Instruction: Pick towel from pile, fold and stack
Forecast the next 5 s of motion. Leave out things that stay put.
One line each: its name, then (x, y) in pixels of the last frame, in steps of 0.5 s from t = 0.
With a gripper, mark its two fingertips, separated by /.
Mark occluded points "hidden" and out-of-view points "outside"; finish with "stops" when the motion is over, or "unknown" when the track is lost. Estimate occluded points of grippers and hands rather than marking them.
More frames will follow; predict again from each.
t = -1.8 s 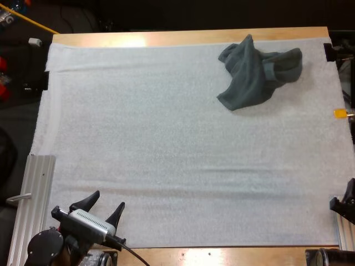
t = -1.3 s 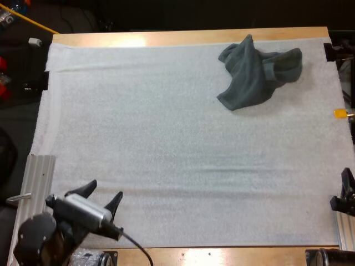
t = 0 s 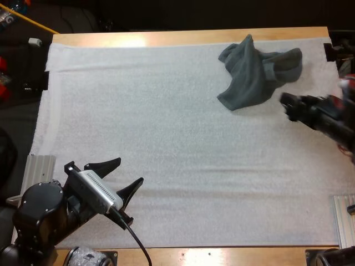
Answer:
dark grey towel: (254, 75) (254, 75) (254, 75) (254, 74) (257, 72) (241, 96) (214, 139) (206, 165) (206, 151) (206, 145) (206, 144)
robot's left gripper: (124, 162)/(144, 179) (129, 165)/(148, 183) (132, 168)/(150, 187) (135, 170)/(152, 190) (135, 170)/(152, 190) (135, 170)/(152, 190) (135, 170)/(152, 190) (135, 170)/(152, 190) (135, 170)/(152, 190) (135, 171)/(152, 191) (134, 187)/(150, 204)
robot's right gripper: (284, 96)/(310, 90) (255, 81)/(281, 80) (247, 77)/(270, 76) (251, 91)/(262, 91) (262, 57)/(262, 57) (274, 58)/(274, 58) (217, 123)/(218, 123) (217, 142)/(217, 142) (206, 111)/(224, 94) (218, 122)/(232, 108) (207, 157)/(218, 143)

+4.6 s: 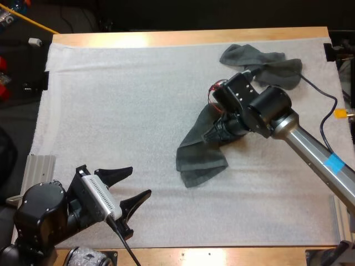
dark grey towel: (206, 144) (206, 144) (206, 144) (206, 144) (203, 140) (193, 127) (176, 126) (170, 140) (193, 146) (212, 140) (216, 139)
robot's left gripper: (135, 172)/(152, 192) (134, 188)/(150, 206) (131, 201)/(148, 217) (131, 201)/(148, 217) (131, 201)/(148, 217) (131, 201)/(148, 217) (131, 201)/(148, 217) (131, 201)/(148, 217) (132, 201)/(148, 217) stops
robot's right gripper: (219, 126)/(233, 113) (201, 161)/(212, 147) (188, 182)/(198, 169) (184, 177)/(192, 169) (185, 162)/(186, 161) (172, 88)/(173, 87) (170, 98)/(171, 97) (161, 98)/(162, 97) (238, 124)/(239, 123) (264, 105)/(265, 104) (270, 106)/(290, 97)

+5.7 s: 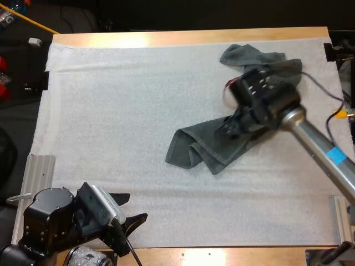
dark grey towel: (221, 139) (221, 139) (221, 139) (221, 139) (220, 138) (210, 134) (206, 116) (204, 116) (204, 116) (204, 116) (205, 123)
robot's left gripper: (132, 198)/(148, 214) (132, 199)/(148, 215) (132, 199)/(148, 216) (132, 199)/(148, 216) (132, 199)/(148, 215) (132, 199)/(148, 215) (132, 199)/(148, 215) (132, 199)/(148, 215) (120, 204)/(139, 217) stops
robot's right gripper: (231, 126)/(248, 112) (221, 151)/(236, 139) (219, 157)/(234, 145) (223, 154)/(228, 149) (224, 146)/(226, 145) (218, 131)/(219, 129) (200, 92)/(226, 75) (189, 109)/(208, 96) (177, 140)/(196, 129) (178, 138)/(191, 131) (172, 145)/(186, 139)

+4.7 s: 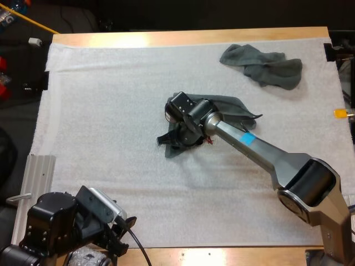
dark grey towel: (204, 116) (206, 127) (208, 140) (207, 155) (209, 162) (209, 162) (208, 162) (208, 162) (203, 155) (200, 151) (200, 151)
robot's right gripper: (173, 141)/(187, 134) (183, 146)/(187, 143) (204, 169)/(204, 169) (205, 171)/(212, 158) (180, 157)/(189, 142) (178, 167)/(187, 154) (179, 163)/(183, 157) (182, 150)/(183, 150) (171, 111)/(172, 110) (168, 130)/(182, 111) (160, 160)/(172, 147)

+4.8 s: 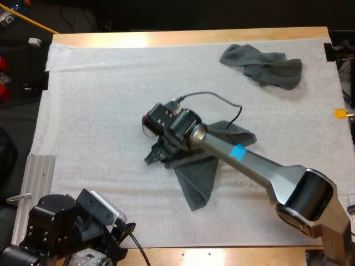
dark grey towel: (200, 151) (200, 151) (203, 154) (206, 157) (211, 166) (205, 178) (192, 195) (188, 219) (188, 221) (192, 223) (192, 223)
robot's left gripper: (117, 210)/(137, 222) (117, 212)/(136, 224) (117, 212)/(136, 224) (117, 212)/(136, 224) (117, 212)/(136, 224) (117, 212)/(136, 224) (117, 212)/(136, 224) (117, 212)/(136, 224) (117, 212)/(136, 224) (116, 214)/(136, 225) (120, 217)/(139, 228)
robot's right gripper: (161, 149)/(171, 135) (163, 163)/(174, 151) (170, 148)/(172, 145) (205, 146)/(206, 143) (211, 142)/(212, 139) (206, 151)/(207, 148) (187, 177)/(188, 174) (212, 192)/(212, 189) (204, 220)/(207, 191) (180, 175)/(190, 150) (172, 184)/(181, 165)

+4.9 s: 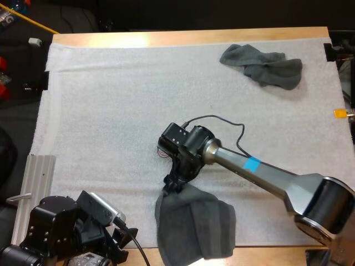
dark grey towel: (192, 223) (192, 223) (196, 216) (190, 173) (194, 155) (194, 154) (195, 154) (195, 154) (195, 153) (183, 147) (165, 137)
robot's left gripper: (120, 217)/(139, 228) (120, 217)/(139, 228) (120, 217)/(139, 228) (120, 217)/(139, 228) (123, 206)/(141, 219) (139, 184)/(156, 196) (155, 163)/(172, 171) (162, 161)/(178, 168) (170, 156)/(176, 159) (155, 142)/(155, 142) (112, 102)/(112, 102)
robot's right gripper: (174, 184)/(184, 163) (171, 185)/(179, 172) (174, 165)/(174, 165) (177, 102)/(177, 101) (206, 88)/(216, 80) (218, 96)/(234, 83) (223, 102)/(238, 87) (222, 102)/(238, 87) (222, 102)/(238, 87) (222, 102)/(238, 88) (218, 105)/(233, 91)

